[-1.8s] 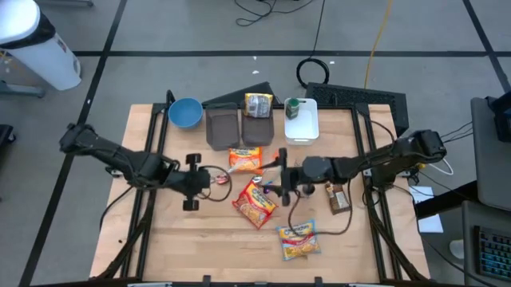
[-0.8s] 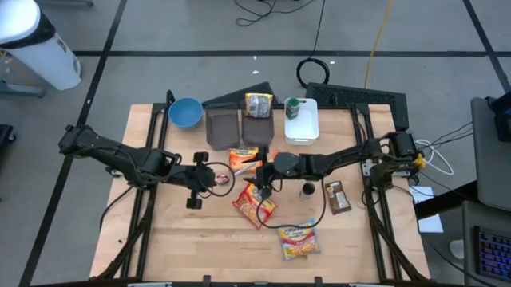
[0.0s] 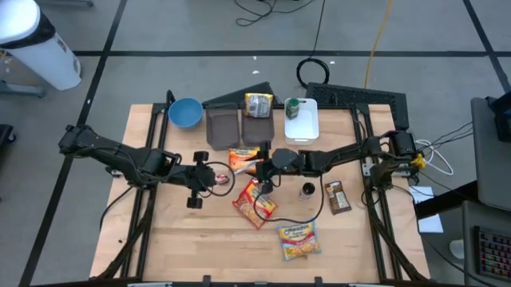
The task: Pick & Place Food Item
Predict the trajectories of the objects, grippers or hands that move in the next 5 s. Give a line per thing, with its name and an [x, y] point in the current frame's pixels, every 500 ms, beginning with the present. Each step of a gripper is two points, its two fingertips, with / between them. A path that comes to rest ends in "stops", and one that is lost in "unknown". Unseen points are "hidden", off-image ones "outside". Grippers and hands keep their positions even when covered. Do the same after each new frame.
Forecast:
utensil with pale blue handle: [236, 173] [236, 173] [236, 173] [237, 173] [237, 170] [237, 162] [239, 154] [244, 156] [249, 162] [247, 168] [247, 168]
robot's left gripper: [217, 182]/[217, 183] [217, 182]/[217, 183] [217, 181]/[217, 182] [218, 177]/[217, 185] [220, 171]/[219, 186] [212, 158]/[212, 172] [210, 155]/[212, 169] [213, 150]/[216, 163] [216, 154]/[215, 169] [228, 151]/[224, 167] [241, 157]/[235, 173]
robot's right gripper: [245, 172]/[245, 161] [245, 168]/[245, 165] [246, 168]/[246, 167] [246, 168]/[246, 167] [246, 165]/[246, 164] [252, 160]/[252, 159] [249, 152]/[249, 151] [258, 156]/[258, 156] [257, 166]/[257, 165] [254, 169]/[253, 168] [254, 171]/[253, 170]

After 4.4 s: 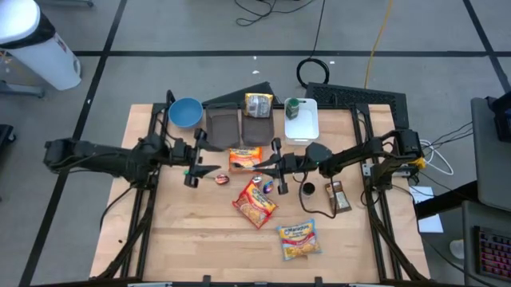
utensil with pale blue handle: [248, 168] [247, 168] [247, 169] [247, 168] [247, 168] [247, 168] [248, 166] [234, 148] [227, 132] [227, 121] [227, 120]
robot's left gripper: [224, 151]/[221, 167] [241, 156]/[235, 172] [240, 158]/[234, 174] [239, 161]/[236, 170] [238, 167]/[237, 167] [238, 168]/[237, 169] [241, 167]/[241, 168] [229, 148]/[229, 148] [221, 132]/[221, 132] [222, 119]/[222, 119] [222, 118]/[222, 119]
robot's right gripper: [254, 169]/[253, 168] [253, 170]/[253, 169] [253, 170]/[253, 169] [253, 169]/[253, 168] [253, 169]/[253, 168] [253, 170]/[253, 168] [254, 174]/[252, 162] [256, 169]/[256, 154] [258, 165]/[258, 151] [260, 159]/[261, 146] [260, 155]/[261, 142]

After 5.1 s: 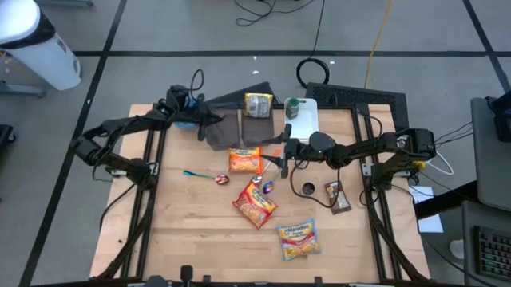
utensil with pale blue handle: [227, 120] [228, 125] [228, 128] [228, 129] [225, 132] [220, 134] [216, 135] stops
robot's left gripper: [223, 120]/[223, 120] [225, 125]/[225, 125] [225, 129]/[225, 129] [230, 131]/[230, 131] [230, 133]/[230, 134] [226, 140]/[226, 140] [229, 139]/[229, 141] [229, 130]/[229, 137] [220, 123]/[220, 130] [194, 128]/[195, 129] [190, 127]/[191, 128]

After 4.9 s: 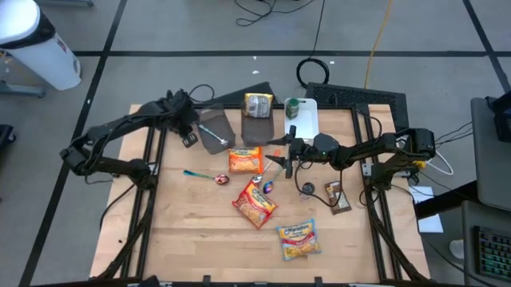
robot's left gripper: [190, 130]/[191, 131] [191, 127]/[192, 128] [198, 119]/[199, 120] [202, 110]/[203, 112] [206, 101]/[207, 103] [213, 105]/[213, 107] [224, 149]/[224, 150] [223, 176]/[222, 177] [220, 190]/[219, 192] [219, 192]/[219, 194] [222, 182]/[222, 184]
robot's right gripper: [265, 155]/[266, 143] [265, 155]/[266, 143] [265, 154]/[267, 142] [265, 154]/[267, 142] [265, 154]/[267, 142] [265, 152]/[267, 140] [265, 152]/[267, 141] [265, 162]/[266, 152] [266, 188]/[265, 175] [284, 181]/[289, 168] [299, 168]/[306, 156]

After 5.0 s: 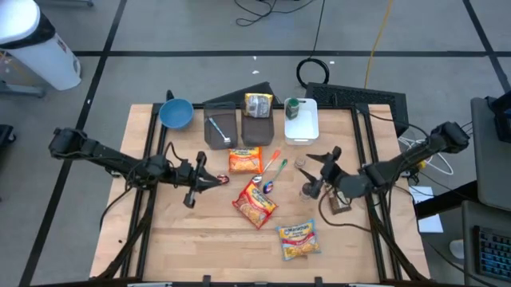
spice bottle with purple label: [307, 191] [307, 191] [307, 191] [307, 191] [306, 190] [305, 183] [304, 179] stops
robot's left gripper: [222, 182]/[222, 184] [224, 172]/[224, 174] [228, 171]/[227, 174] [243, 171]/[240, 186] [251, 167]/[247, 189] [252, 165]/[247, 187] [252, 164]/[248, 186] [252, 163]/[248, 185] [249, 167]/[245, 189] [249, 172]/[244, 194] [248, 173]/[243, 195]
robot's right gripper: [299, 168]/[306, 156] [298, 191]/[302, 173] [312, 188]/[318, 172] [313, 188]/[318, 173] [313, 192]/[317, 177] [310, 200]/[313, 184] [308, 198]/[311, 182] [301, 195]/[306, 178] [295, 177]/[304, 162] [303, 177]/[314, 168] [296, 181]/[308, 171]

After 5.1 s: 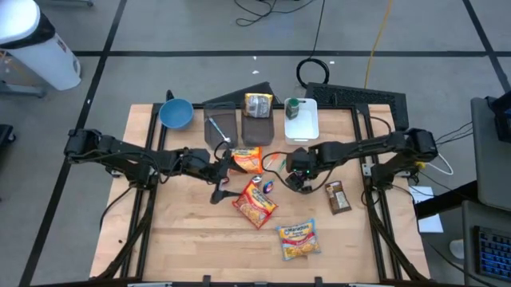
spice bottle with purple label: [302, 178] [300, 178] [299, 178] [299, 178] [299, 178] [300, 177] [288, 171] [277, 172] [273, 177] stops
robot's left gripper: [248, 173]/[243, 195] [248, 176]/[242, 199] [248, 176]/[242, 199] [248, 176]/[242, 199] [248, 176]/[242, 199] [248, 174]/[243, 196] [248, 163]/[246, 183] [267, 163]/[264, 183] [278, 166]/[274, 186] [279, 167]/[275, 187] [279, 171]/[276, 184]
robot's right gripper: [296, 181]/[308, 172] [297, 183]/[310, 174] [296, 186]/[308, 176] [296, 191]/[308, 181] [300, 190]/[307, 184] [297, 187]/[303, 180] [284, 182]/[287, 174] [275, 180]/[277, 171] [277, 186]/[278, 177] stops

